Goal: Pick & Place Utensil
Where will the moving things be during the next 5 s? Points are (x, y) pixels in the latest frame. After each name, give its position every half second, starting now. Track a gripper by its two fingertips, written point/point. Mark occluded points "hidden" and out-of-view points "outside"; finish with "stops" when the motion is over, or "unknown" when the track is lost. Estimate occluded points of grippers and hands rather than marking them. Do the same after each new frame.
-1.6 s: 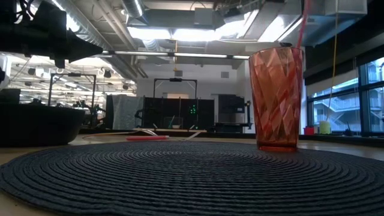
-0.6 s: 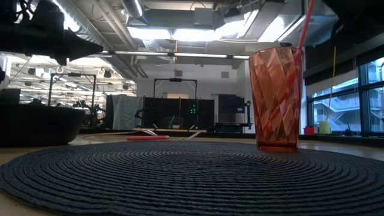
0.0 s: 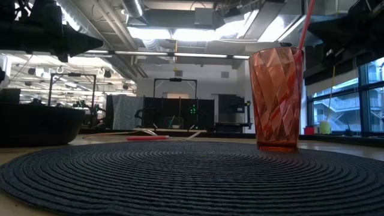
black bowl: (34, 125) (34, 125) (34, 125) (34, 125) (34, 125) (34, 125) (34, 125) (34, 125) (34, 125) (42, 122) (85, 110)
robot's left gripper: (104, 44)/(104, 44) (104, 50)/(104, 50) (110, 9)/(110, 8) (63, 44)/(62, 44) (47, 19)/(37, 11) (11, 52)/outside (13, 72)/outside (20, 100)/outside (6, 130)/outside (1, 133)/outside (20, 125)/(19, 125)
robot's right gripper: (314, 25)/(314, 25) (315, 19)/(315, 19) (318, 11)/(317, 11) (318, 12)/(317, 12) (318, 11)/(317, 12) (318, 11)/(317, 12) (317, 15)/(316, 15) (316, 18)/(315, 19) stops

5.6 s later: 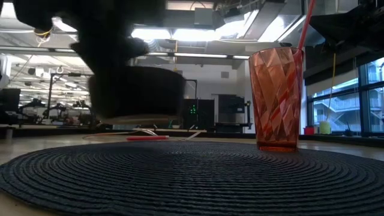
black bowl: (137, 95) (183, 96) (203, 105) (213, 115) (213, 120) (212, 125) stops
robot's left gripper: (123, 100)/(123, 100) (164, 97)/(164, 97) (195, 114)/(195, 114) (192, 129)/(192, 129) (189, 146)/(187, 147) (217, 106)/(208, 104) outside outside (140, 19)/(140, 19) (150, 37)/(150, 37) (152, 85)/(152, 85)

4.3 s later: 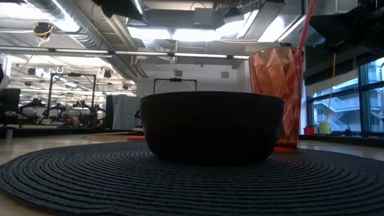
orange-handled spoon: (120, 134) (120, 134) (120, 134) (120, 134) (120, 134) (120, 134) (120, 134) (115, 132) (131, 92) (145, 62) (160, 47)
robot's left gripper: (143, 19)/(143, 19) (156, 69)/(156, 69) (137, 103)/(138, 103) (119, 116)/(121, 115) (116, 116)/(117, 118) (113, 132)/(113, 135) (109, 140)/(109, 142) (109, 138)/(109, 138) (125, 103)/(125, 103) (123, 51)/(123, 51) (134, 57)/(134, 57)

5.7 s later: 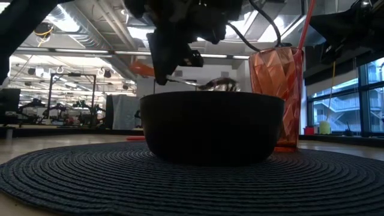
black bowl: (212, 127) (209, 127) (209, 127) (207, 127) (203, 127) stops
orange-handled spoon: (184, 81) (186, 88) (185, 89) (192, 102) (203, 115) stops
robot's left gripper: (160, 85)/(160, 84) (168, 89)/(168, 89) (166, 89)/(165, 89) (165, 90)/(160, 90) (172, 83)/(162, 82) (178, 69)/(167, 66) (188, 21)/(182, 16) (170, 55)/(170, 55) (157, 101)/(157, 101) (158, 126)/(159, 126) (158, 130)/(158, 131)
robot's right gripper: (316, 18)/(315, 19) (316, 18)/(315, 19) (316, 18)/(315, 19) (316, 18)/(315, 19) (316, 18)/(315, 19) (316, 18)/(315, 19) (315, 19)/(314, 21) (314, 23)/(313, 25) (313, 25)/(312, 27) (309, 34)/(308, 35) (309, 34)/(308, 36)

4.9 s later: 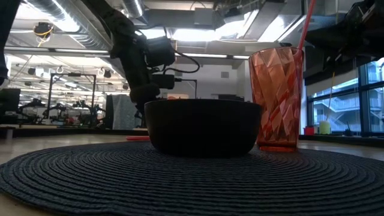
red-handled fork: (161, 137) (161, 137) (161, 137) (161, 134) (160, 125) (166, 76) (164, 60) (165, 73) (168, 90) (175, 104) (187, 116)
robot's left gripper: (158, 129)/(158, 130) (157, 141)/(158, 141) (155, 146)/(155, 146) (155, 138)/(155, 139) (157, 127)/(157, 127) (160, 74)/(160, 74) (170, 51)/(170, 51) (159, 81)/(158, 81) (158, 99)/(156, 98) (161, 98)/(158, 98) (164, 99)/(159, 98)

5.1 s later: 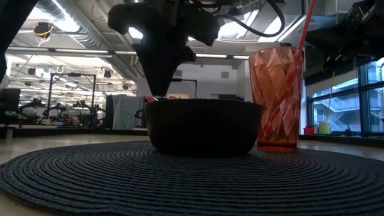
robot's left gripper: (162, 97)/(157, 96) (161, 21)/(161, 21) (138, 24)/(138, 24) (116, 22)/(116, 22) (100, 9)/(100, 9) (101, 36)/(101, 35) (103, 51)/(103, 51) stops
robot's right gripper: (309, 35)/(308, 36) (308, 40)/(308, 41) (319, 19)/(318, 19) (319, 18)/(319, 18) (319, 17)/(319, 17) (319, 19)/(319, 19) (318, 26)/(318, 26) (316, 33)/(316, 33) (316, 33)/(314, 36) stops

